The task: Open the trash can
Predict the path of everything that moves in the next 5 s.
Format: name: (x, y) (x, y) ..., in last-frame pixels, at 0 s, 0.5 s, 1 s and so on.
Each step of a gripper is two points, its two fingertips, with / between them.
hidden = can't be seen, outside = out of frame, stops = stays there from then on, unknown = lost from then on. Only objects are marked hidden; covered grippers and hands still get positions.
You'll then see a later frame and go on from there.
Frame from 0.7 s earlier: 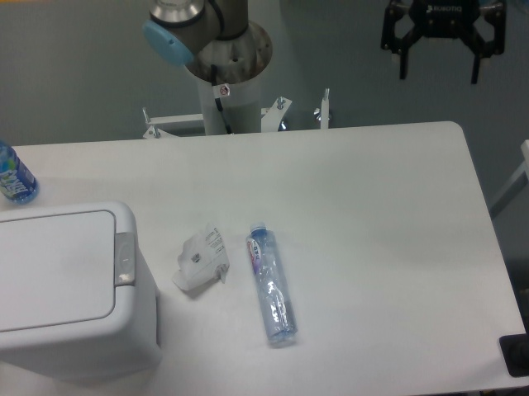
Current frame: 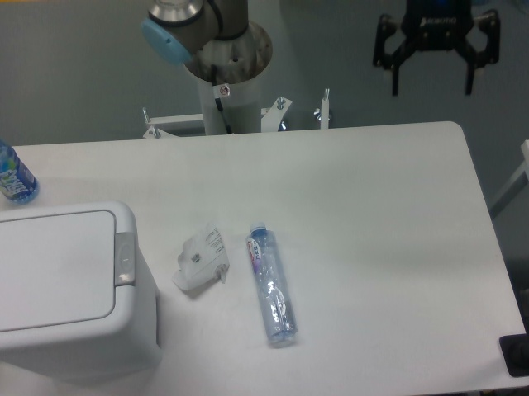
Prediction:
gripper: (470, 85)/(402, 87) (432, 136)/(364, 145) (355, 186)/(289, 194) (263, 239)/(195, 240) (211, 258)/(143, 253) (194, 267)/(128, 260) (194, 269)/(128, 263) (194, 272)/(129, 265) (195, 273)/(129, 266) (313, 230)/(237, 235) (400, 169)/(332, 175)

